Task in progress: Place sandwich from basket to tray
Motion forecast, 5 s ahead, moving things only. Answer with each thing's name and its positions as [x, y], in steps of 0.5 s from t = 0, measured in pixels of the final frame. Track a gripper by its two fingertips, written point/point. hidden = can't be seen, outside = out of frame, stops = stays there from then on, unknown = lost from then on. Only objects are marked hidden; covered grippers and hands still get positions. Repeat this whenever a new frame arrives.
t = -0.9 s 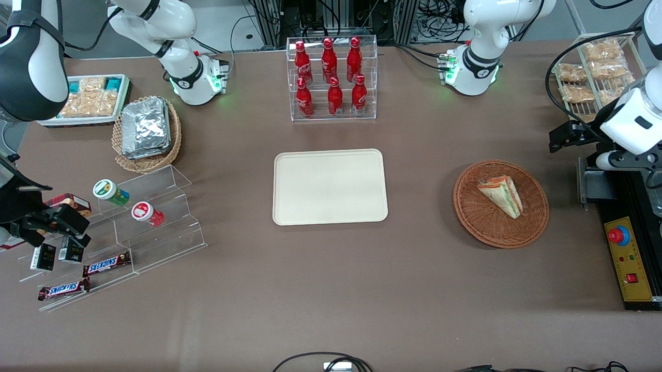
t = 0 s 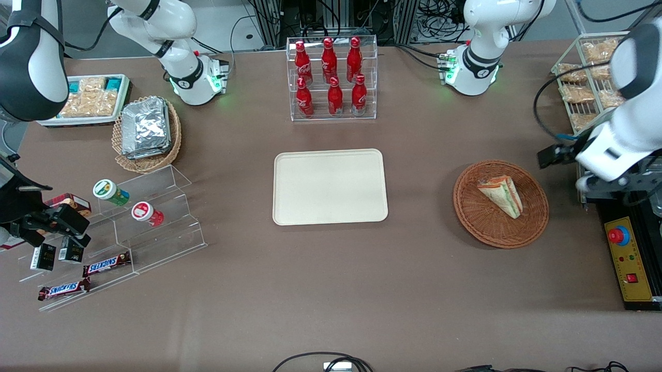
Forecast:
wrapped triangular sandwich: [503, 195] [503, 195] [503, 195] [503, 195] [503, 195] [500, 195] [486, 196] [470, 196] [431, 193] [383, 187] [373, 183]
gripper: [542, 165]/[582, 163] [512, 183]/[544, 176] [500, 188]/[527, 178] [500, 191]/[523, 178] [495, 196]/[515, 181] [498, 195]/[505, 188] [501, 192]/[506, 189] [465, 189]/[471, 186] [421, 179]/[428, 178] [379, 173]/[385, 174] [359, 173]/[364, 174]

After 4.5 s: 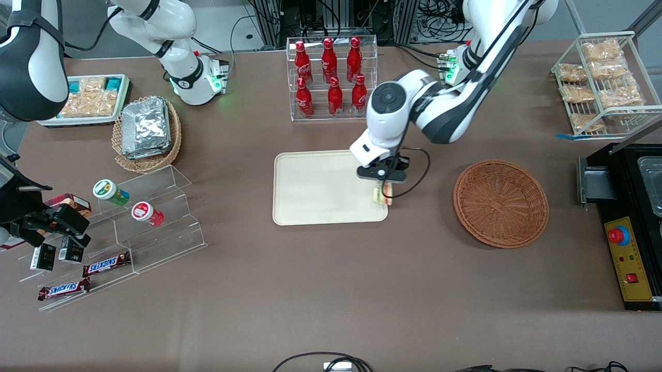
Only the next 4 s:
wrapped triangular sandwich: [384, 187] [374, 183] [364, 179] [355, 176] stops
gripper: [381, 174]/[387, 175] [360, 173]/[365, 174] [354, 170]/[359, 171] [351, 169]/[360, 170] [343, 176]/[370, 177] [367, 203]/[396, 197] [418, 217]/[449, 205] [464, 205]/[498, 194] [514, 170]/[554, 166]

